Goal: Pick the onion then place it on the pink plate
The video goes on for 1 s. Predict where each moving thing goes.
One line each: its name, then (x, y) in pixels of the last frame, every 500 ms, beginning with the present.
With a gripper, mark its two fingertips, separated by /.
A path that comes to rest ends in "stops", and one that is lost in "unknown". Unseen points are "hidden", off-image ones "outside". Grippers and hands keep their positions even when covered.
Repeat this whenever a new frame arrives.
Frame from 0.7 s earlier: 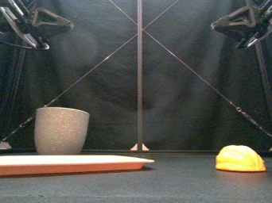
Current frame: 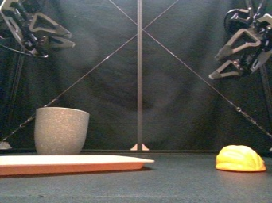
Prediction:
robot's right gripper: (218, 56)/(212, 76) (246, 102)/(239, 115) (244, 134)/(237, 140)

